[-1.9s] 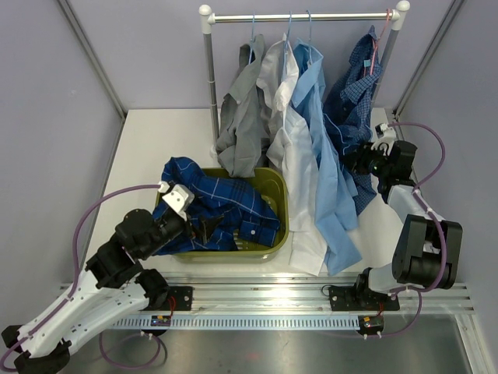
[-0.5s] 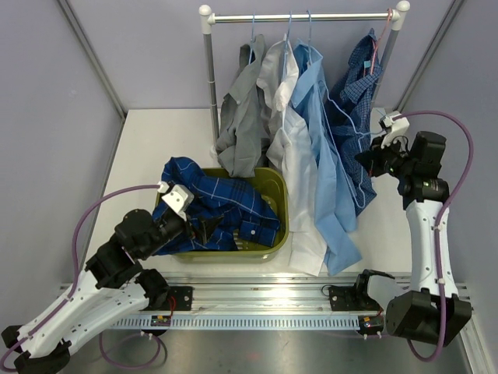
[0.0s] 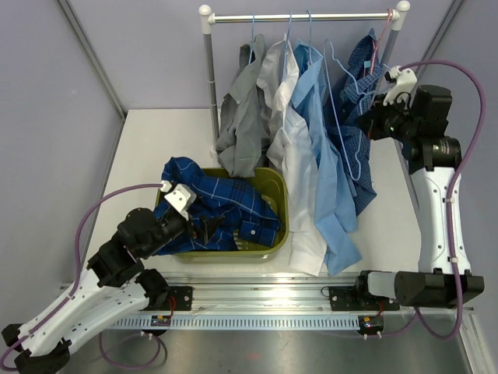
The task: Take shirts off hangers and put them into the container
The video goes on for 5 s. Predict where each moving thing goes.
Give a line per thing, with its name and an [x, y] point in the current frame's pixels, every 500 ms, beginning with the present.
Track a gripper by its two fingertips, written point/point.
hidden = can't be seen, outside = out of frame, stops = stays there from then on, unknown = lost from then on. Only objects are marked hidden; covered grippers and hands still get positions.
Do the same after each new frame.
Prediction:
light blue wire hanger: [346, 109] [344, 82] [340, 60] [342, 57] [342, 59] [343, 60] [345, 67] [348, 75] stops
robot's right gripper: [356, 121]/[356, 121] [349, 88]/[349, 88] [344, 69]/[344, 69] [344, 66]/[344, 66] [343, 64]/[343, 64] [340, 68]/[347, 67] [337, 85]/[348, 84] [335, 94]/[359, 89] [317, 90]/[340, 80] [314, 101]/[317, 100] [325, 93]/[325, 93]

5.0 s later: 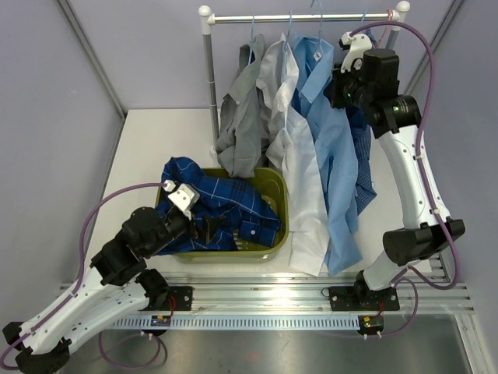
light blue shirt: [331, 153] [335, 156] [351, 185] [348, 207] [344, 206] [339, 205] [335, 204] [342, 200] [343, 192] [334, 181] [338, 188]
light blue wire hanger: [319, 64] [324, 86] [342, 139] [323, 163] [315, 166] [306, 169] [298, 171] [301, 166] [303, 154] [301, 148] [304, 159]
robot's left gripper: [202, 196]/[225, 216] [203, 196]/[225, 217] [224, 180]/[244, 206] [273, 159]/[289, 189] [273, 148]/[292, 178] [251, 151]/[264, 186] [250, 142]/[258, 164] [262, 171]/[262, 172] [274, 175]/[274, 175] [277, 168]/[277, 169] [276, 177]/[277, 177]
robot's right gripper: [326, 92]/[326, 92] [341, 117]/[341, 117] [371, 179]/[371, 179] [364, 198]/[364, 198] [353, 197]/[353, 197] [339, 181]/[339, 181] [334, 185]/[334, 185] [334, 186]/[336, 180] [348, 158]/[378, 139] [334, 168]/[356, 154] [335, 140]/[335, 140]

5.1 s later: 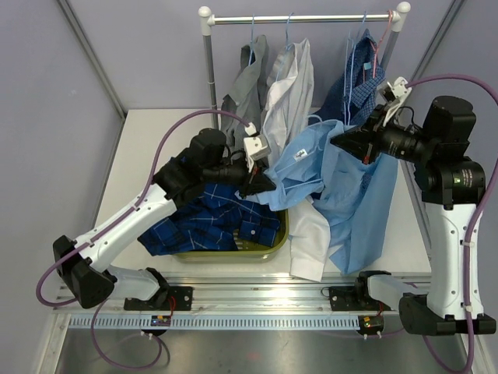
light blue shirt: [338, 190] [335, 201] [334, 204] [335, 206] [334, 199] [333, 200] [332, 200] [331, 201] [331, 202] [333, 204] [334, 207]
light blue wire hanger: [304, 162] [300, 174] [297, 177] [300, 180] [309, 165] [307, 163] [301, 164] [297, 165] [296, 165] [300, 167] [299, 175]
robot's left gripper: [276, 186]/[277, 187] [272, 197]/[272, 197] [270, 201]/[270, 202] [266, 172]/[273, 191] [237, 151]/[259, 162] [271, 168]/[273, 169] [236, 151]/[236, 151] [239, 156]/[239, 156] [235, 152]/[235, 152] [227, 161]/[243, 179] [245, 167]/[255, 200]
robot's right gripper: [332, 138]/[332, 138] [318, 174]/[323, 159] [318, 187]/[318, 170] [321, 187]/[321, 187] [334, 172]/[334, 172] [330, 174]/[330, 174] [336, 183]/[337, 183] [333, 191]/[333, 191] [329, 189]/[329, 189] [335, 176]/[335, 176] [327, 181]/[327, 181]

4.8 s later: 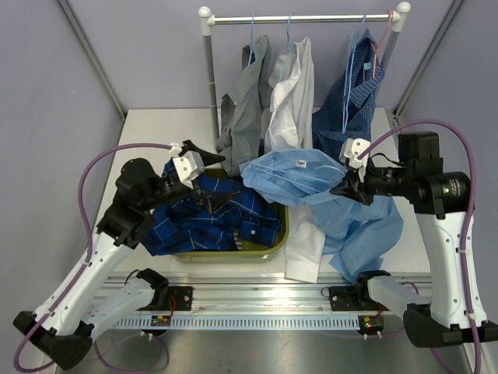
light blue shirt: [335, 206] [331, 207] [329, 208] [329, 207] [328, 203] [325, 202] stops
light blue wire hanger: [300, 175] [297, 175] [296, 177] [298, 181] [285, 181] [257, 182] [235, 181] [259, 184] [270, 185] [269, 188] [319, 128]
robot's left gripper: [227, 159]/[240, 191] [259, 165]/[266, 197] [258, 168]/[262, 202] [275, 188]/[275, 189] [259, 191]/[259, 192] [221, 200]/[221, 200] [198, 199]/[198, 200] [223, 197]/[223, 197] [236, 194]/[236, 194] [233, 190]/[233, 191] [175, 143]/[208, 166]
robot's right gripper: [331, 188]/[332, 188] [320, 183]/[320, 183] [320, 193]/[320, 192] [318, 194]/[319, 193] [331, 187]/[346, 172] [350, 190]/[350, 190] [349, 198]/[349, 198] [332, 201]/[337, 183] [313, 203]/[311, 176] [317, 198]/[317, 198] [350, 180]/[350, 180]

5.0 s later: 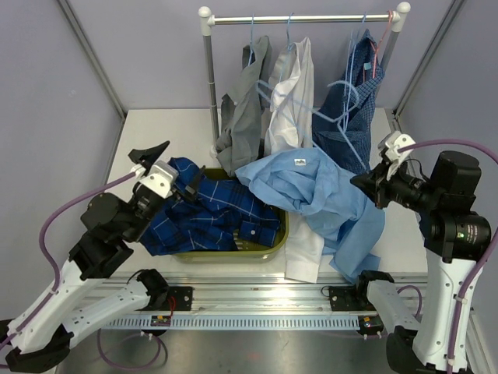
light blue shirt: [324, 205] [324, 205] [324, 205] [324, 205] [324, 205] [324, 205] [324, 205] [325, 203] [331, 207] [342, 217] [328, 216]
light blue wire hanger: [323, 123] [338, 101] [348, 83] [348, 73] [342, 75] [340, 77] [341, 78] [339, 77] [340, 76] [342, 76] [344, 76]
robot's left gripper: [173, 143]/[206, 165] [185, 159]/[214, 179] [183, 159]/[213, 179] [185, 161]/[214, 181] [186, 161]/[215, 182] [201, 166]/[226, 189] [217, 172]/[237, 200] [219, 176]/[239, 205] [265, 166]/[275, 201] [341, 172]/[339, 209] [338, 196]/[338, 196]
robot's right gripper: [352, 178]/[352, 178] [369, 153]/[369, 153] [349, 116]/[349, 116] [342, 106]/[342, 106] [333, 114]/[333, 114] [322, 117]/[349, 116] [328, 206]/[340, 174] [323, 211]/[326, 202] [321, 155]/[321, 155] [321, 144]/[321, 144] [331, 147]/[336, 139]

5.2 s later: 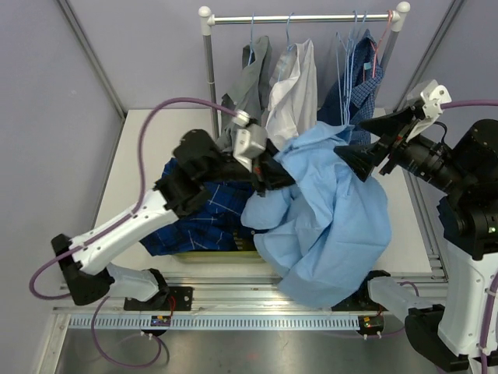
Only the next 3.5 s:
light blue shirt: [321, 216] [264, 171] [218, 147] [209, 153] [228, 181] [244, 204] stops
robot's left gripper: [312, 174]/[312, 175] [237, 93]/[237, 93] [139, 71]/[140, 71] [229, 161]/[230, 161] [247, 214]/[247, 214] [227, 198]/[244, 209] [178, 174]/[205, 188] [172, 182]/[200, 194]
robot's right gripper: [337, 145]/[360, 122] [350, 153]/[383, 137] [344, 169]/[374, 158] [339, 181]/[366, 166] [336, 188]/[362, 173] [335, 189]/[360, 175] [360, 167]/[391, 171] [368, 167]/[400, 174]

